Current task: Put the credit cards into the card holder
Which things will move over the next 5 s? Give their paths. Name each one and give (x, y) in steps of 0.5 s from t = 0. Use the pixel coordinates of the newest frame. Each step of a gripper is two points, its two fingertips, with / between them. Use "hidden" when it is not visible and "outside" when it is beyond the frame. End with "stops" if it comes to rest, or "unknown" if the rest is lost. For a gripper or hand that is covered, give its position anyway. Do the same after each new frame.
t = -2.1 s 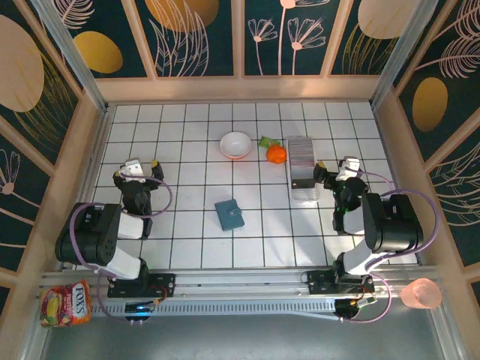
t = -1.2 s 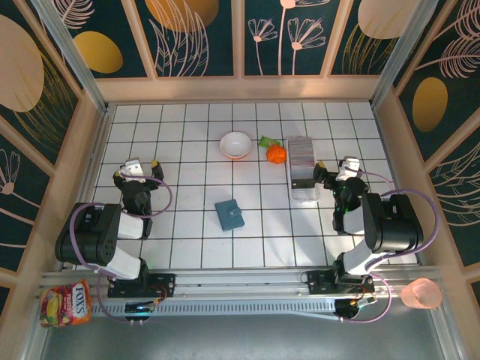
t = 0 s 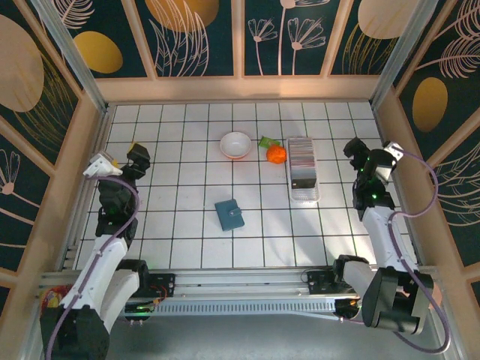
blue card holder: (229, 214) (229, 214) (229, 214) (229, 214) (229, 214) (230, 214) (230, 214) (232, 214) (235, 212) (228, 196) (226, 190)
robot's left gripper: (114, 159)/(134, 144) (162, 173)/(176, 163) (191, 206)/(203, 200) (200, 217)/(212, 211) (208, 217)/(217, 213) (213, 218)/(220, 214) (219, 223)/(225, 219) (222, 221)/(228, 218) (227, 217)/(227, 217) (221, 201)/(221, 201) (218, 196)/(218, 196)
robot's right gripper: (357, 142)/(376, 160) (302, 156)/(319, 164) (246, 198)/(248, 198) (234, 205)/(234, 205) (239, 210)/(239, 210) (240, 210)/(240, 210) (240, 210)/(240, 210) (241, 210)/(241, 210) (243, 210)/(243, 210) (237, 195)/(246, 197) (225, 188)/(237, 189)

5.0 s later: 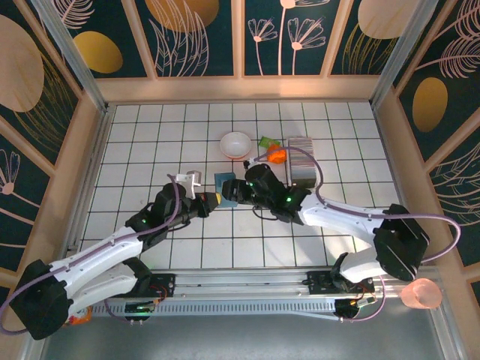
blue card holder: (226, 190) (224, 193) (222, 196) (219, 194) (224, 204) (228, 210) stops
robot's left gripper: (218, 196)/(218, 196) (216, 199)/(216, 199) (216, 201)/(216, 201) (212, 200)/(212, 200) (218, 209)/(218, 209) (214, 216)/(220, 214) (205, 212)/(219, 207) (211, 211)/(227, 205) (212, 211)/(228, 206) (214, 210)/(222, 208) (215, 212)/(216, 212)
robot's right gripper: (225, 188)/(237, 189) (225, 192)/(234, 193) (228, 194)/(228, 194) (241, 198)/(241, 198) (243, 202)/(243, 202) (244, 206)/(244, 206) (241, 203)/(241, 203) (237, 203)/(237, 203) (236, 203)/(236, 203) (241, 202)/(241, 202) (258, 208)/(258, 208)

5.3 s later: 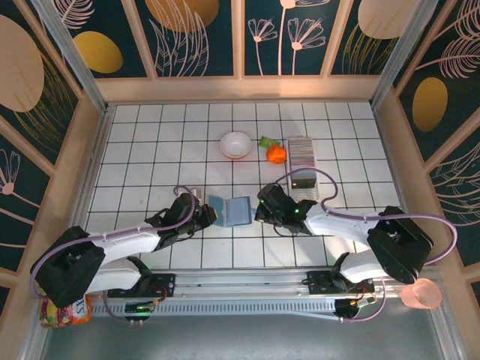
robot's left gripper: (214, 214)/(214, 214) (215, 215)/(215, 215) (208, 217)/(215, 214) (206, 216)/(209, 215) (206, 218)/(207, 218) (207, 219)/(207, 219) (207, 221)/(207, 221) stops
robot's right gripper: (261, 211)/(261, 211) (260, 202)/(269, 204) (247, 199)/(256, 200) (232, 205)/(240, 205) (230, 212)/(240, 212) (233, 216)/(244, 217) (227, 216)/(238, 217) (218, 216)/(229, 218) (207, 213)/(217, 215) (199, 199)/(209, 202) (229, 214)/(242, 217)

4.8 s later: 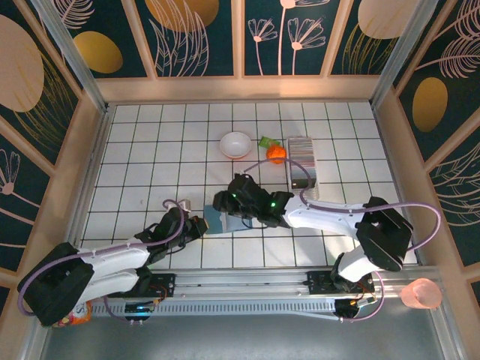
robot's left gripper: (205, 224)/(205, 224) (204, 227)/(204, 227) (204, 227)/(204, 227) (204, 227)/(204, 227) (204, 228)/(204, 228) (204, 228)/(204, 228) (204, 228)/(204, 228) (204, 228)/(204, 228) (204, 228)/(204, 228) (203, 227)/(203, 227) (193, 221)/(201, 217)
robot's right gripper: (217, 202)/(229, 205) (235, 217)/(247, 221) (234, 220)/(247, 222) (229, 222)/(242, 224) (228, 223)/(242, 225) (215, 221)/(228, 224) (205, 221)/(218, 225) (200, 218)/(211, 222) (189, 210)/(200, 214) (198, 191)/(209, 195) (224, 199)/(237, 202)

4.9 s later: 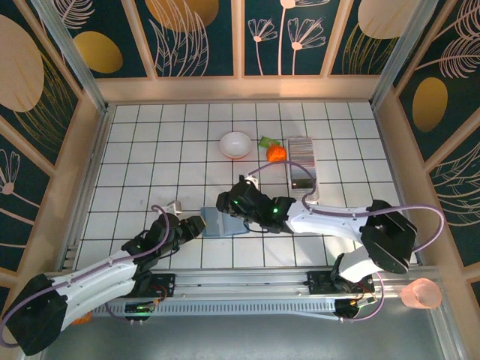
robot's left gripper: (195, 224)/(202, 220) (194, 208)/(200, 206) (205, 209)/(208, 209) (206, 210)/(208, 210) (205, 215)/(207, 214) (205, 216)/(207, 216) (207, 219)/(208, 218) stops
robot's right gripper: (221, 201)/(234, 204) (234, 189)/(247, 191) (241, 174)/(257, 169) (241, 183)/(254, 163) (268, 181)/(272, 156) (294, 177)/(296, 154) (307, 186)/(305, 164) (303, 185)/(301, 163) (301, 182)/(298, 161) (301, 183)/(297, 161) (300, 183)/(297, 167)

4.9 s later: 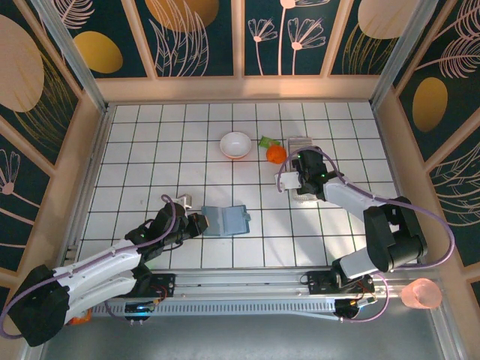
robot's right gripper: (300, 183)/(297, 166) (300, 181)/(298, 169) (301, 184)/(297, 165) (301, 187)/(297, 168) (301, 183)/(298, 170) (301, 180)/(299, 173) (301, 178)/(300, 176) (302, 178)/(302, 177) (301, 180)/(301, 180) (283, 171)/(283, 171) (251, 192)/(251, 192)

